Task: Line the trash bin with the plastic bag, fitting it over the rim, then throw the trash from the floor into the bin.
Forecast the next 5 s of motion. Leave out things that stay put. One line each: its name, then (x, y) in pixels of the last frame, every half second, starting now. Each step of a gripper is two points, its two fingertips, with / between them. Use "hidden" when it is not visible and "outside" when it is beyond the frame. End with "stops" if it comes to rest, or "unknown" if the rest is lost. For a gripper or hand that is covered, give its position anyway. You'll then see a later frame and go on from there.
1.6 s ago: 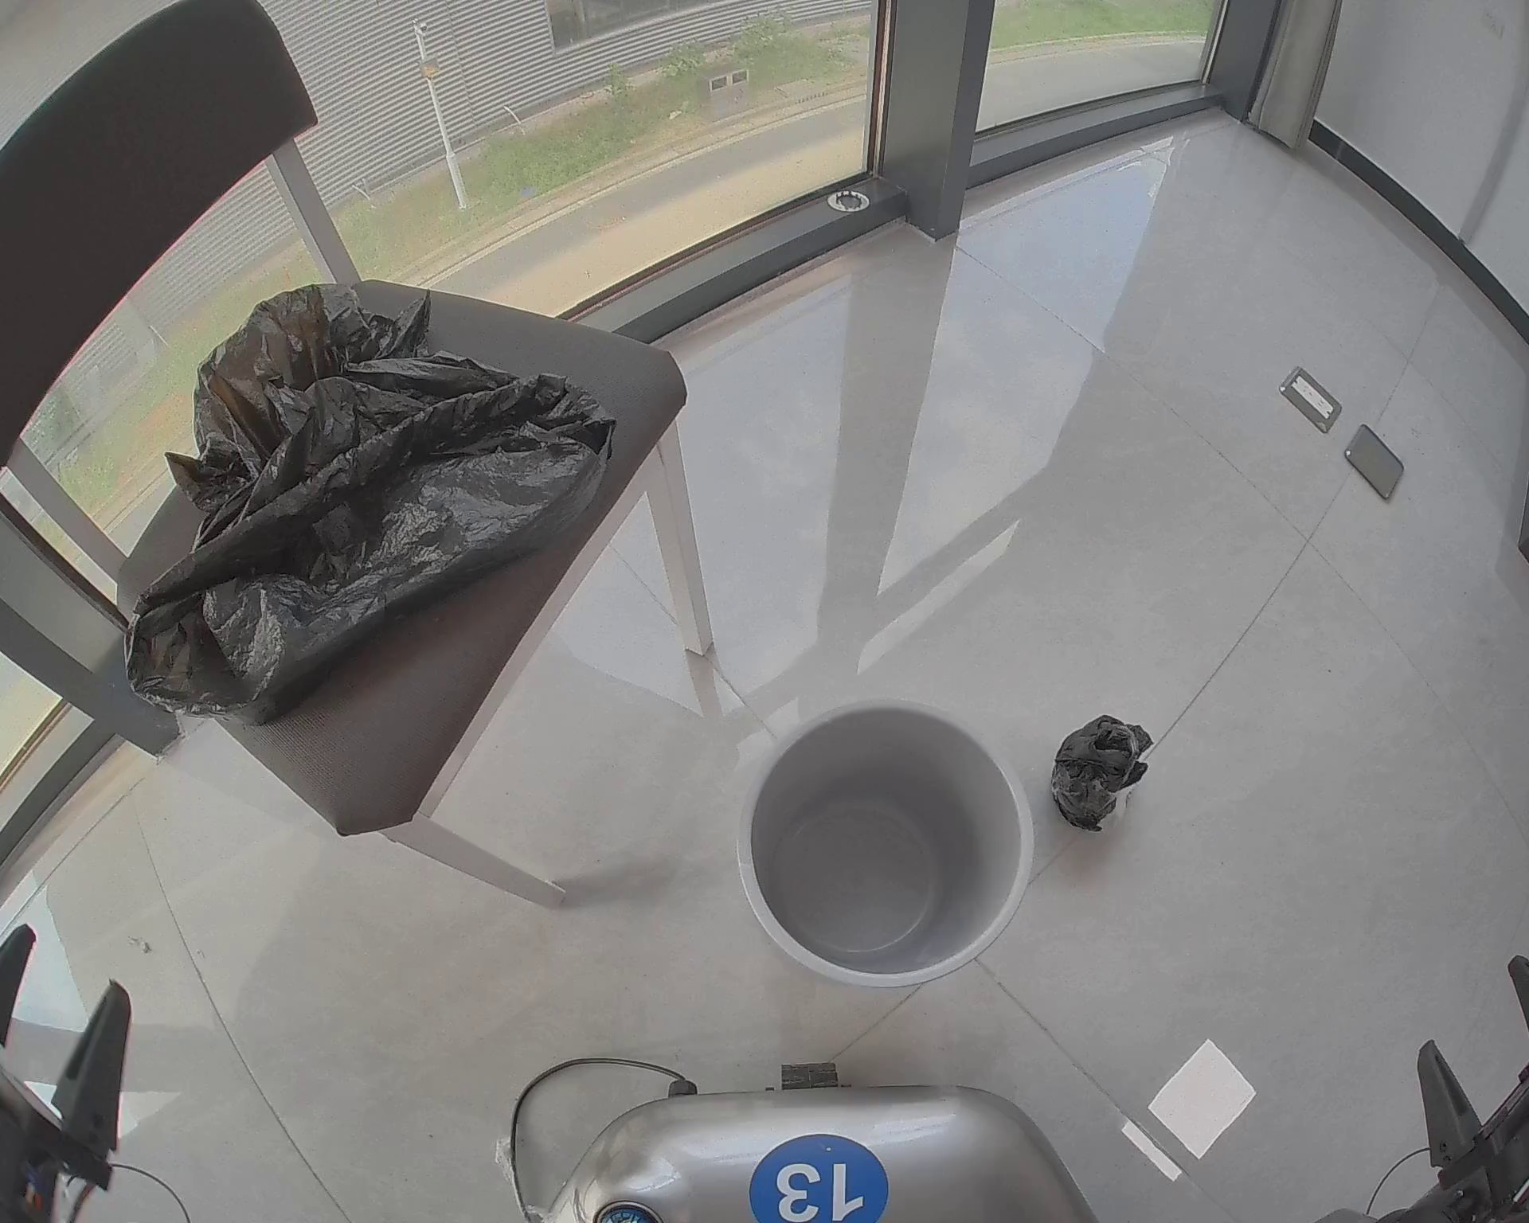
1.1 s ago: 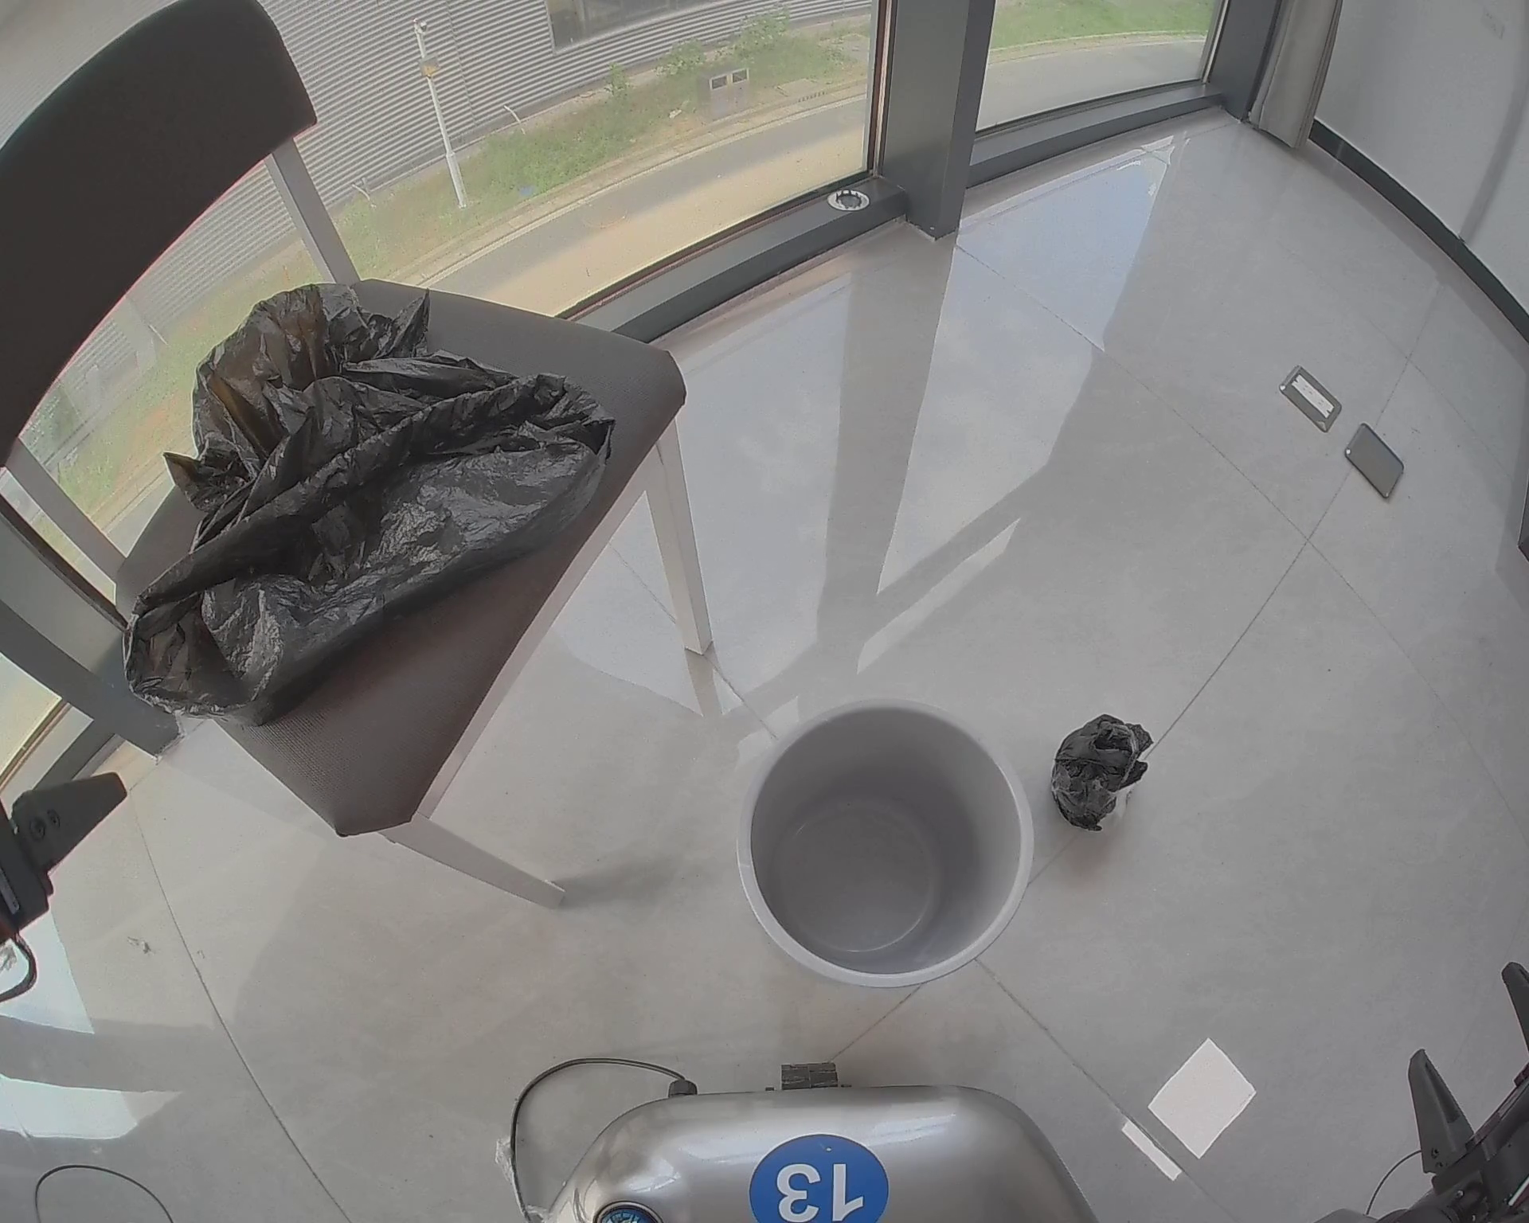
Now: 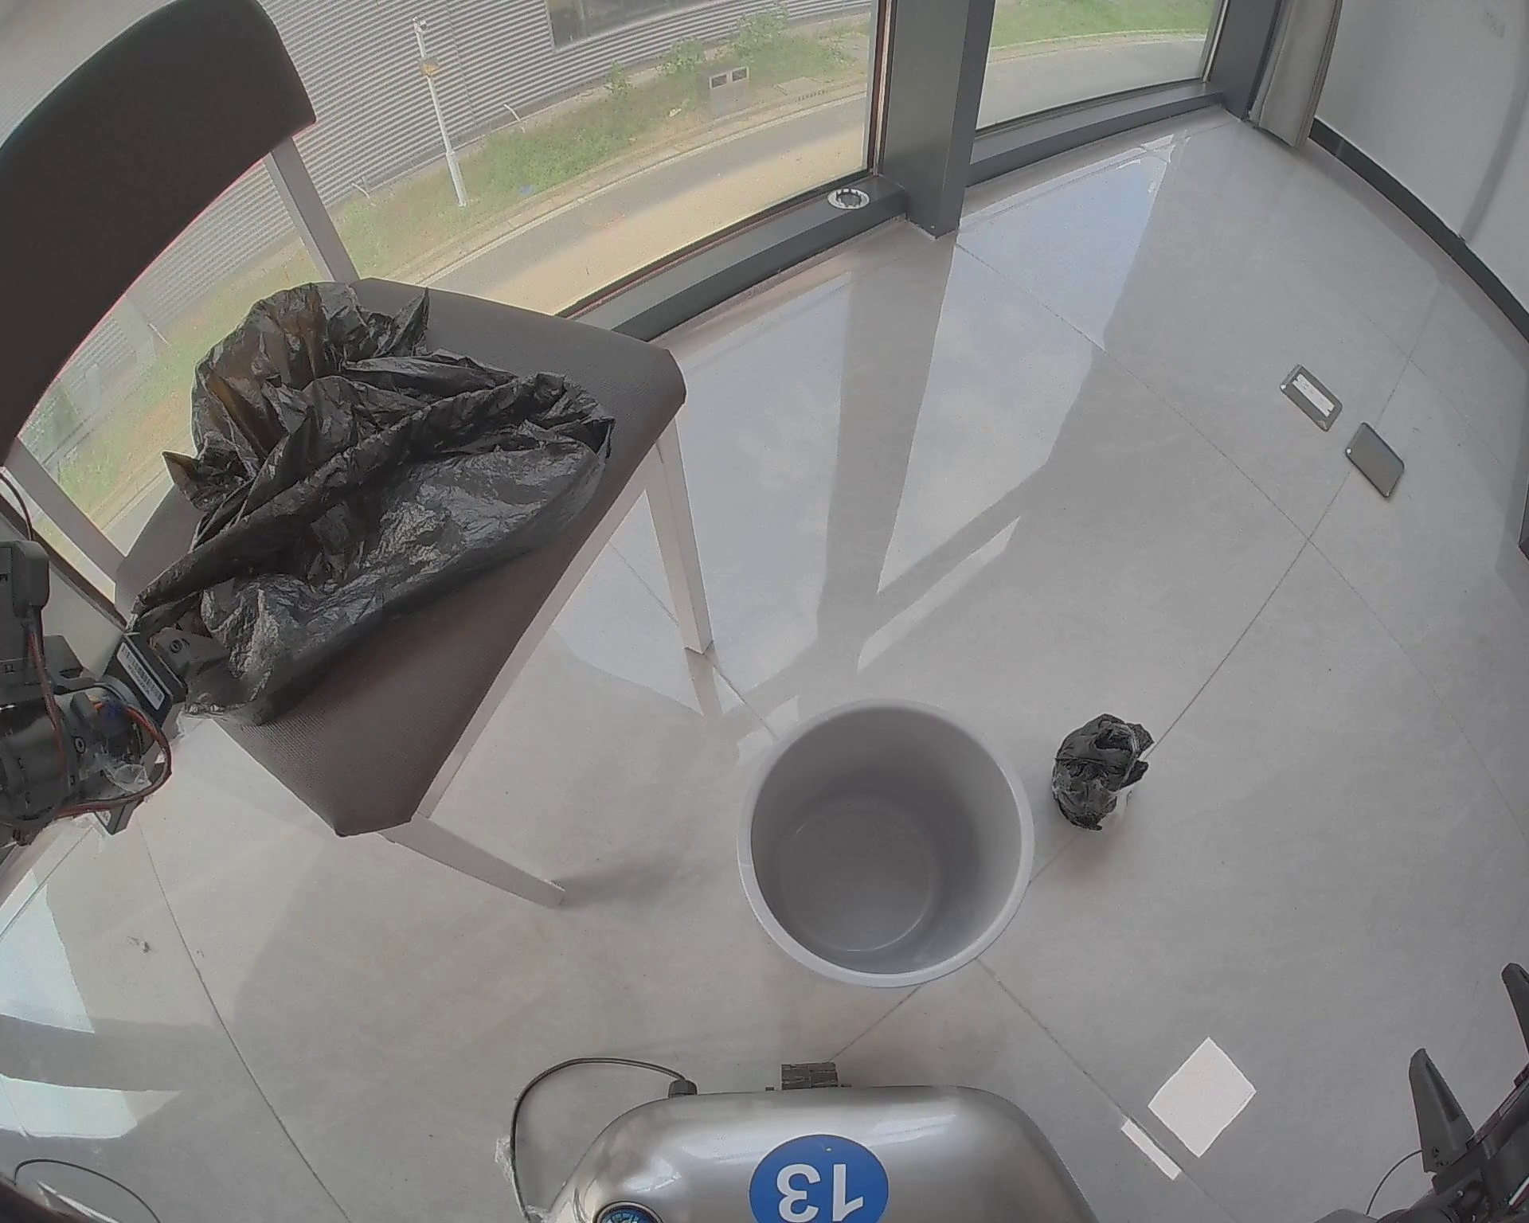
black plastic bin liner: (358, 497) (347, 496) (336, 495) (341, 501) (411, 531) (482, 561) (545, 559) (609, 454) (778, 445) (877, 407) (868, 388)
robot's left gripper: (168, 772)/(228, 667) (202, 748)/(246, 667) (205, 702)/(209, 695) (149, 655)/(151, 648) (251, 714)/(256, 708) (320, 589)/(326, 584) (438, 454)/(445, 448) (663, 159)/(677, 145) outside (1058, 23)/(1077, 9) (987, 73)/(1003, 62)
robot's right gripper: (1425, 1047)/(1509, 970) (1428, 1043)/(1512, 969) (1431, 1040)/(1514, 969) (1430, 1040)/(1513, 969) (1429, 1042)/(1514, 967) (1449, 1024)/(1527, 950) (1432, 898)/(1484, 854) (1260, 802)/(1328, 758) (1056, 716)/(1148, 667) (929, 658)/(1044, 606) (912, 729)/(1028, 652)

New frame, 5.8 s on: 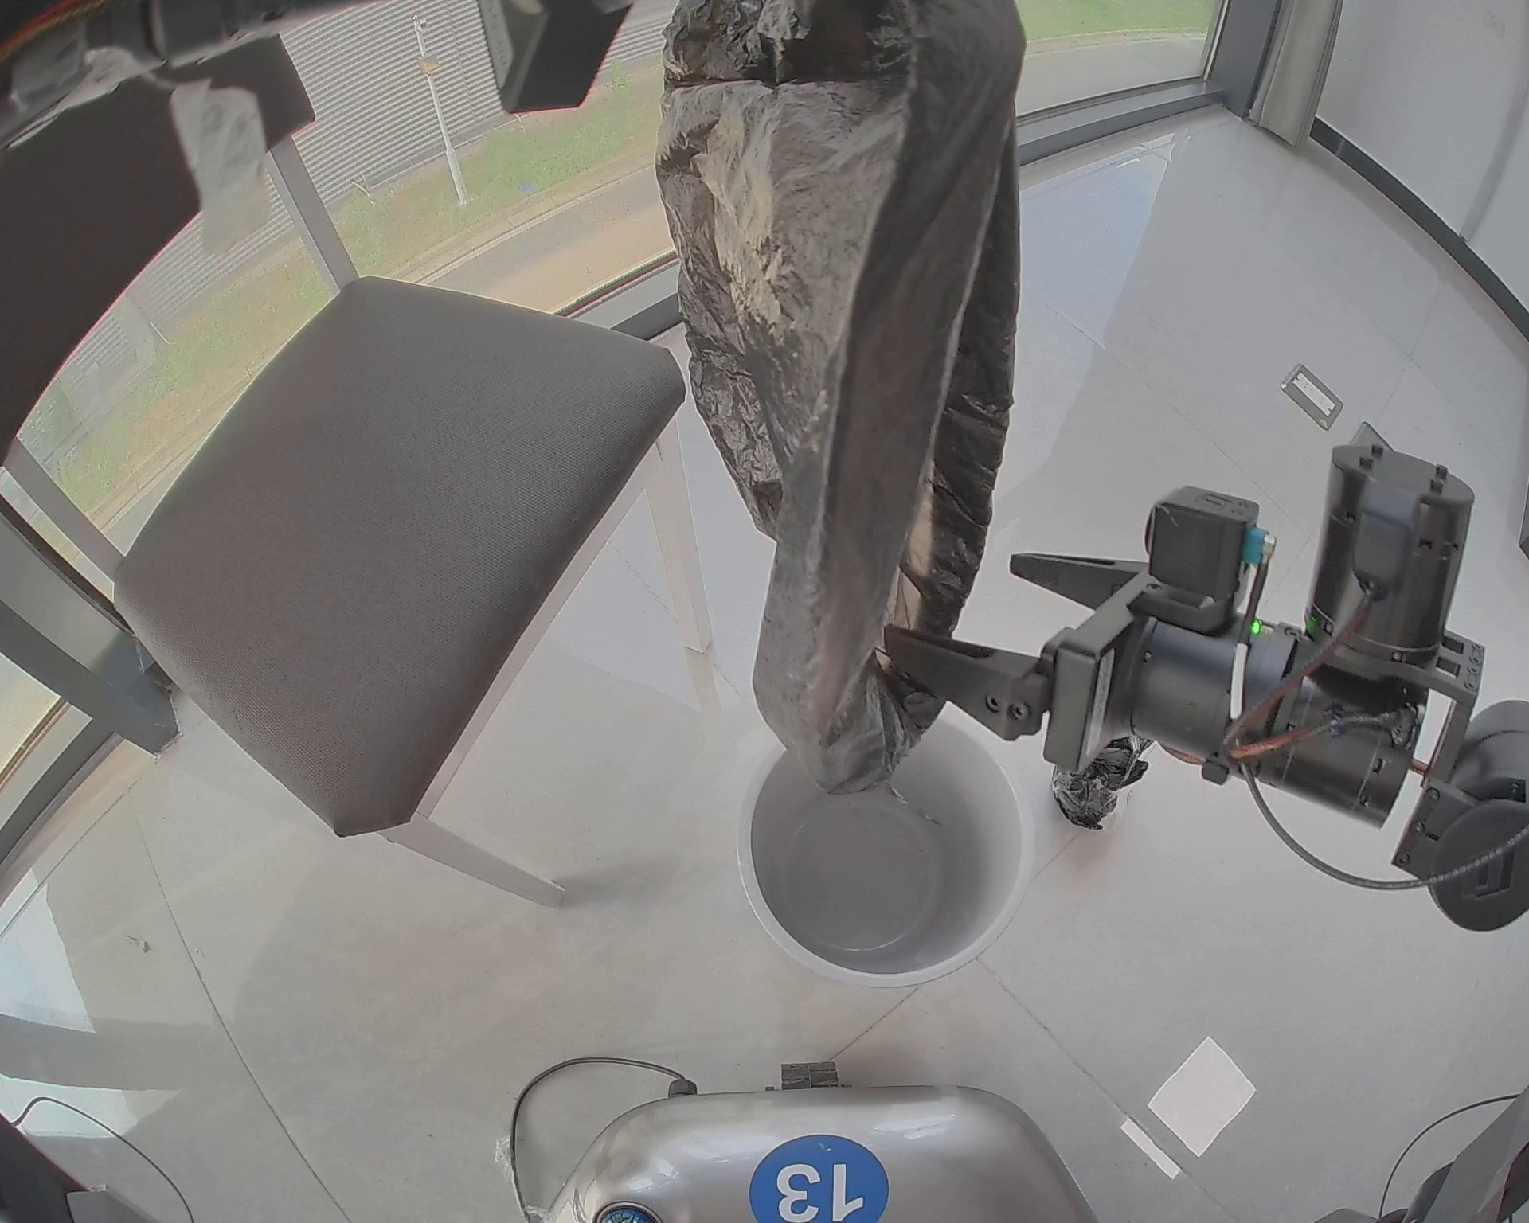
black plastic bin liner: (853, 358) (865, 372) (881, 390) (918, 475) (957, 720) (945, 836) (963, 860) (970, 876) (937, 860) (915, 829) (910, 807)
robot's left gripper: outside outside (1061, 22)/(1076, 11) (1027, 71)/(1042, 60) (932, 588)/(948, 586) (861, 796)/(874, 798) (873, 813)/(885, 814) (828, 762)/(838, 762) (780, 753)/(789, 752) (743, 744)/(751, 744) (726, 732)/(733, 732)
robot's right gripper: (891, 633)/(1012, 567) (852, 614)/(976, 556) (848, 662)/(944, 612) (943, 739)/(948, 735) (1061, 979)/(1065, 974) (995, 995)/(1000, 990) (1022, 1078)/(1026, 1073) (1054, 1034)/(1058, 1029) (1050, 991)/(1054, 987) (1024, 925)/(1028, 921) (1047, 877)/(1051, 874)

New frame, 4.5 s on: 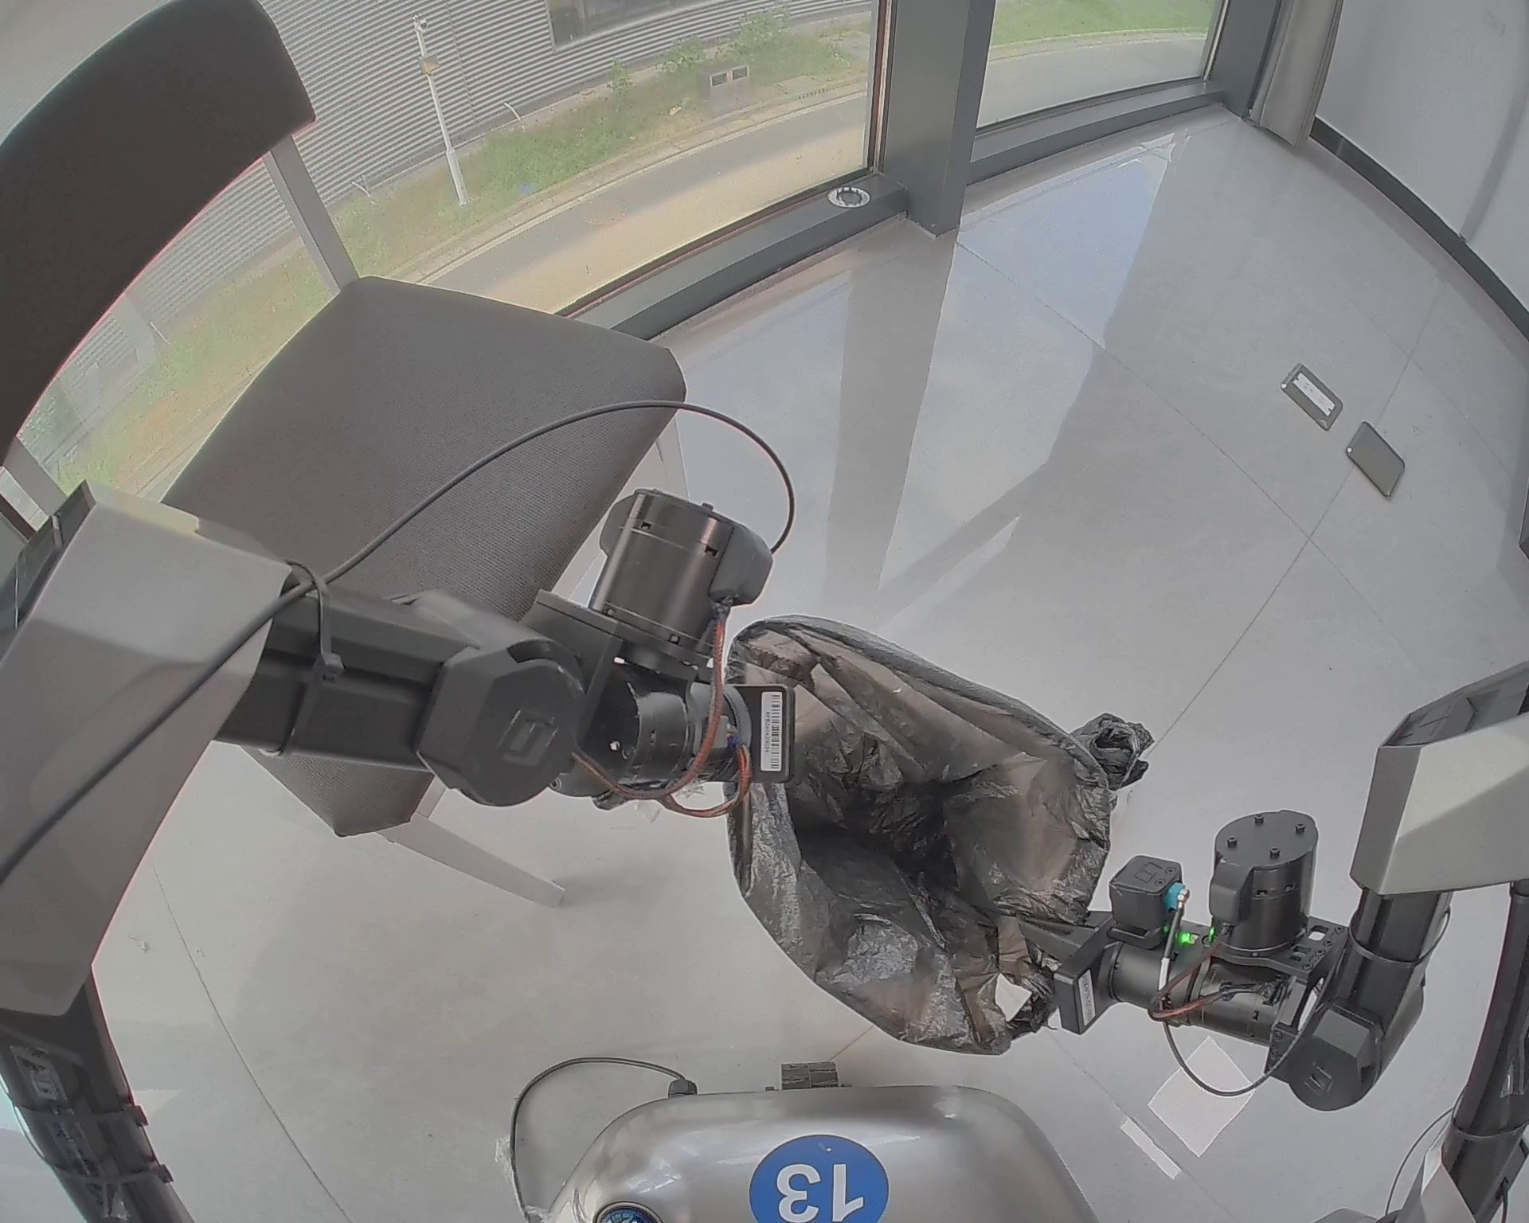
black plastic bin liner: (915, 829) (910, 807) (917, 812) (911, 806) (907, 796) (902, 807) (885, 822) (870, 829) (886, 850) stops
robot's left gripper: (743, 744)/(751, 744) (726, 732)/(733, 732) (750, 753)/(757, 752) (711, 727)/(718, 727) (759, 732)/(766, 731) (775, 746)/(782, 745) (726, 771)/(733, 770) (701, 781)/(709, 780) (647, 782)/(765, 770) (642, 741)/(778, 731) (617, 663)/(773, 649)
robot's right gripper: (1024, 925)/(1028, 921) (1047, 877)/(1051, 874) (1033, 873)/(1037, 870) (1003, 861)/(1007, 858) (1039, 835)/(1044, 832) (1001, 857)/(1089, 807) (1029, 843)/(1120, 787) (1019, 844)/(1112, 783) (1012, 874)/(1105, 806) (1030, 889)/(1121, 819) (1113, 808)/(1196, 756)

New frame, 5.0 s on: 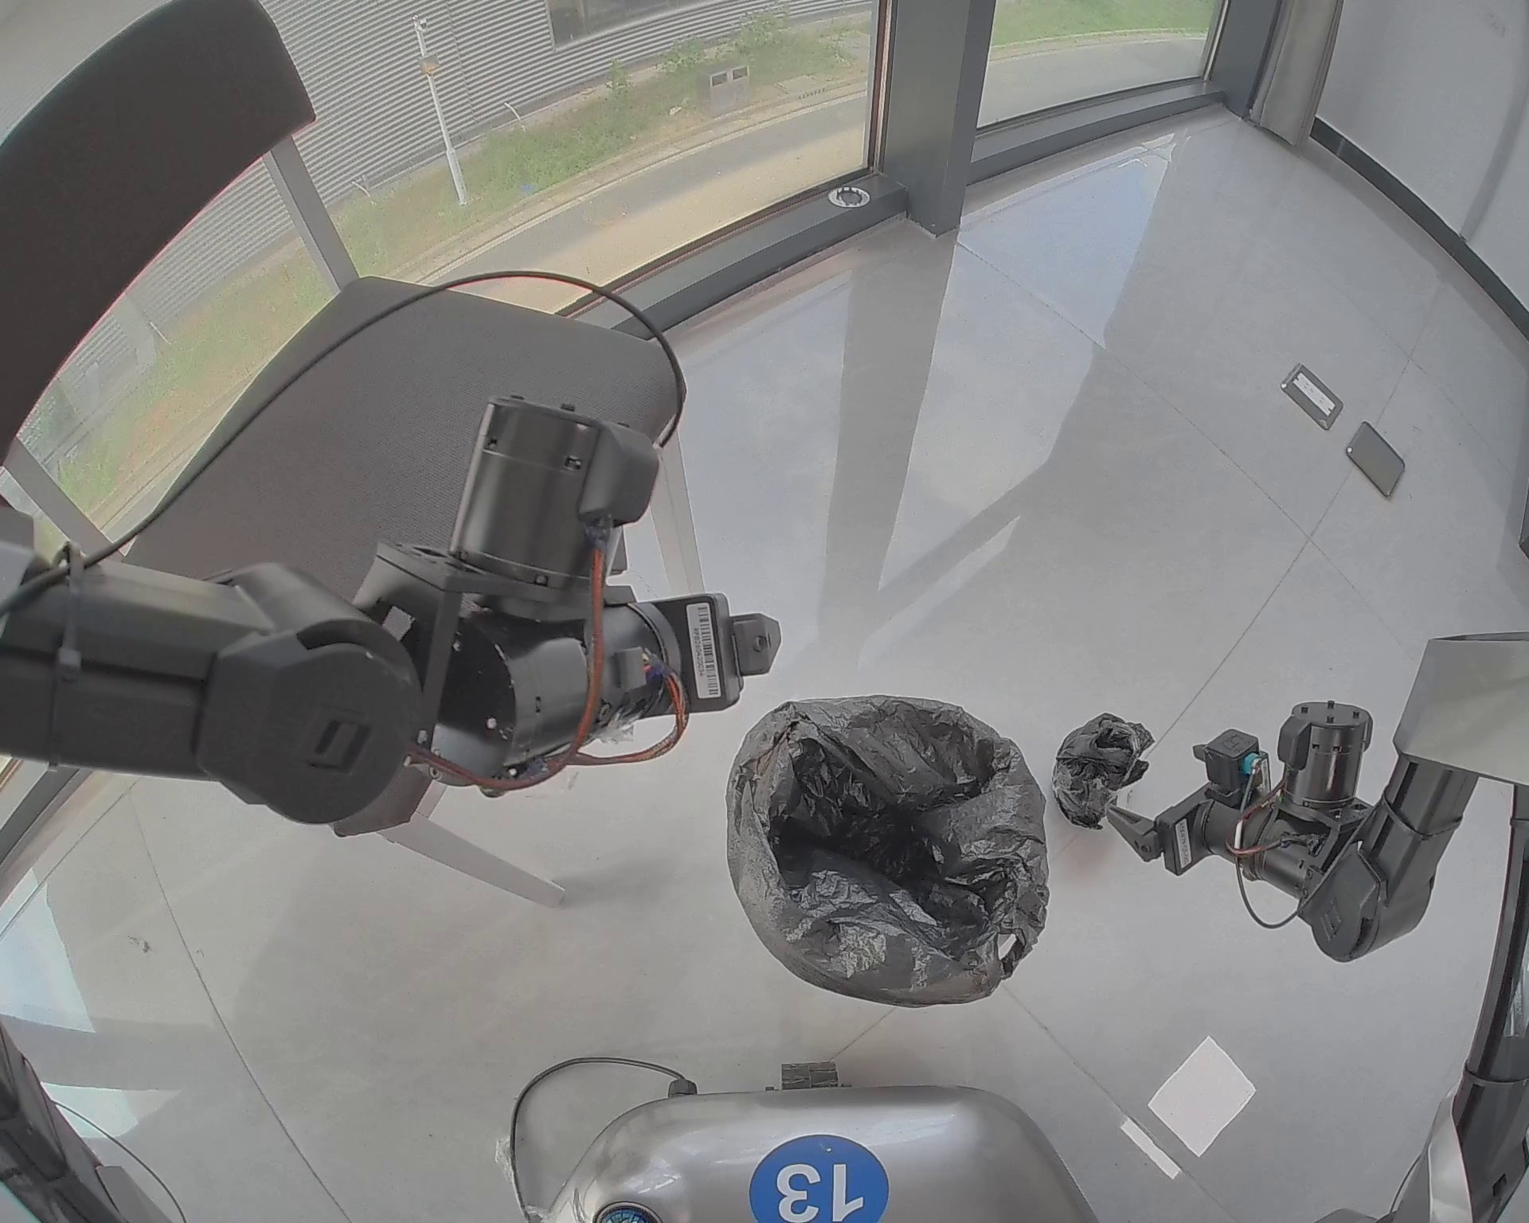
crumpled black trash wad: (1097, 769) (1097, 769) (1095, 767) (1093, 765) (1097, 762) (1129, 725) (1112, 669) (1018, 763) (962, 834) (942, 831) (921, 828)
robot's left gripper: (617, 663)/(773, 649) (605, 631)/(766, 616) (602, 622)/(762, 605) (613, 618)/(771, 600) (615, 619)/(768, 602) (607, 649)/(757, 635) (598, 687)/(744, 679) (583, 695)/(727, 690) (557, 666)/(701, 656) (538, 644)/(679, 628) (525, 646)/(665, 628)
robot's right gripper: (1113, 808)/(1196, 756) (1100, 770)/(1178, 727) (1083, 726)/(1156, 689) (1074, 742)/(1144, 707) (1103, 730)/(1112, 725) (1140, 709)/(1143, 707) (1173, 568)/(1177, 565) (1028, 732)/(1033, 726) (950, 836)/(954, 830) (926, 785)/(930, 781) (904, 784)/(908, 781)

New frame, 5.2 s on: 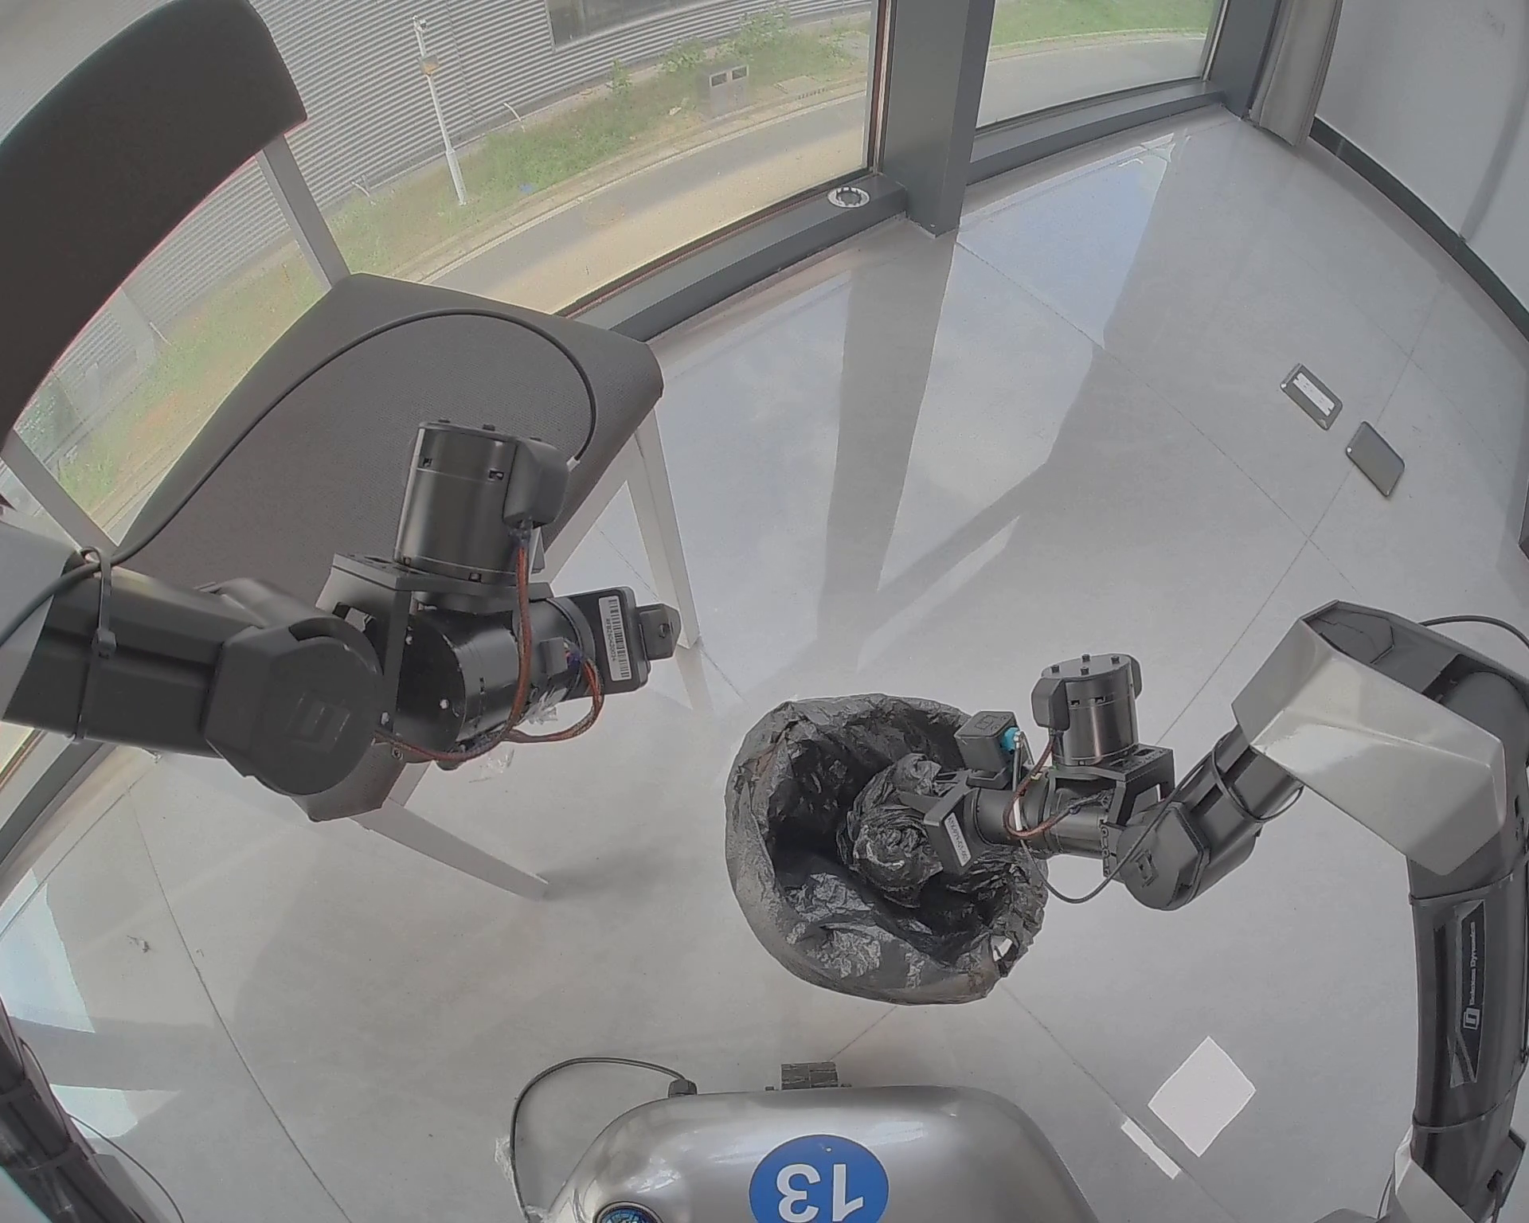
crumpled black trash wad: (913, 827) (887, 853) (872, 869) stops
robot's left gripper: (520, 649)/(661, 631) (514, 657)/(654, 640) (510, 653)/(654, 636) (545, 634)/(704, 626) (283, 516)/(438, 493) outside outside outside (43, 1009)/(153, 1071) (92, 1036)/(206, 1099) (92, 1036)/(206, 1099)
robot's right gripper: (902, 791)/(906, 788) (872, 820)/(938, 764) (914, 775)/(998, 702) (1189, 765)/(1275, 687) (1419, 843)/(1501, 766) (1481, 1008)/outside (1462, 1017)/outside (1447, 1025)/(1524, 970) (1463, 1007)/outside (1466, 1002)/outside (1476, 993)/outside

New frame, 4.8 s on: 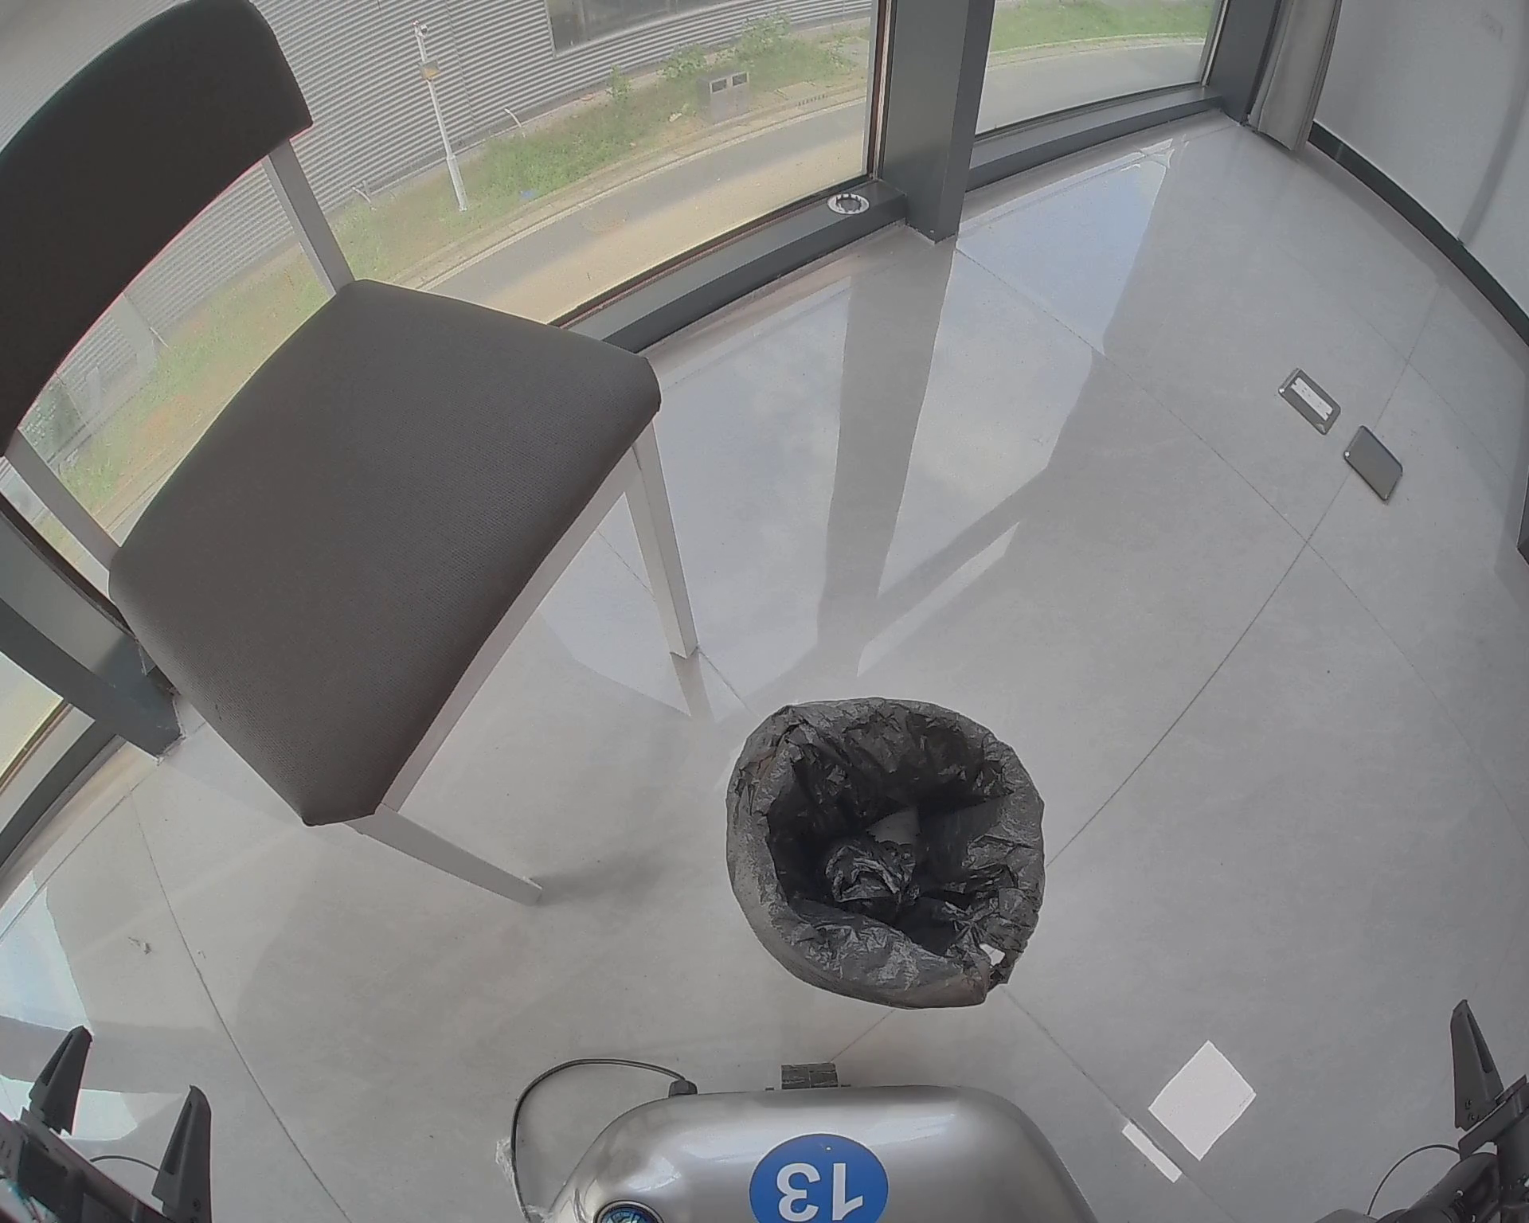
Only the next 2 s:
robot's right gripper: (1467, 1001)/outside (1459, 1009)/outside (1432, 1046)/(1520, 954) (1457, 1010)/outside (1425, 1047)/(1511, 970)

